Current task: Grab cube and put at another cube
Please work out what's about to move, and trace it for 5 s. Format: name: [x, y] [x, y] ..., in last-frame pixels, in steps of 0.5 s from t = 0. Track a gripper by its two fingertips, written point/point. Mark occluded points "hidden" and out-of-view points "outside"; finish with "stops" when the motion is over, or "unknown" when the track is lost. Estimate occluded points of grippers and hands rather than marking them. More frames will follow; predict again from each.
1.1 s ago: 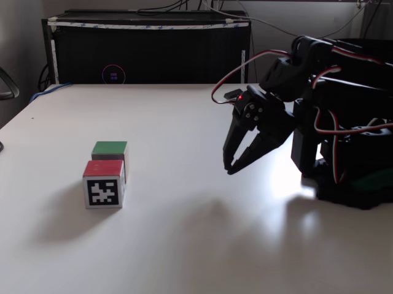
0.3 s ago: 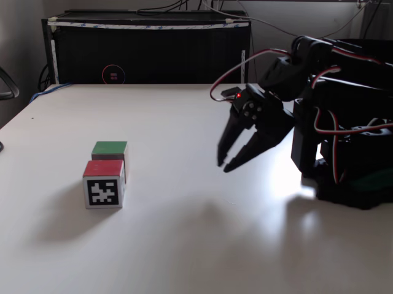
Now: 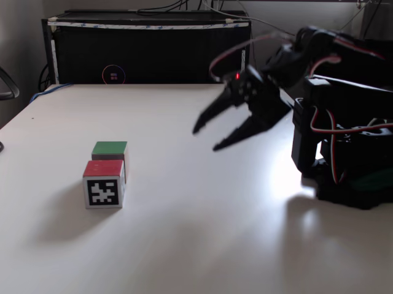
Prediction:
green-topped wooden cube: [111, 162] [111, 162] [111, 162] [111, 162] [111, 162] [107, 162] [105, 156] [106, 129] [110, 122] [109, 134] [107, 141]
gripper: [212, 151]/[196, 138] [163, 110]/[133, 90] [146, 123]/[100, 114] [138, 146]/[92, 143] [129, 161]/[86, 162] [125, 166]/[85, 167] [122, 163]/[95, 162] [120, 126]/[90, 122] [131, 132]/[98, 128] [127, 145]/[93, 143] [126, 151]/[93, 149]

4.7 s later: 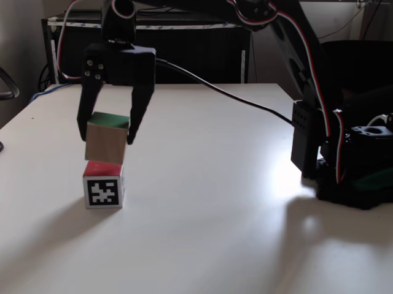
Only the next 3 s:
green-topped wooden cube: [107, 138] [107, 143] [107, 149] stops
gripper: [125, 145]/[92, 143] [125, 153]/[92, 152] [125, 155]/[93, 155] [125, 156]/[80, 155] [147, 93]/[91, 77] [203, 88]/[192, 75] [216, 147]/[216, 147]

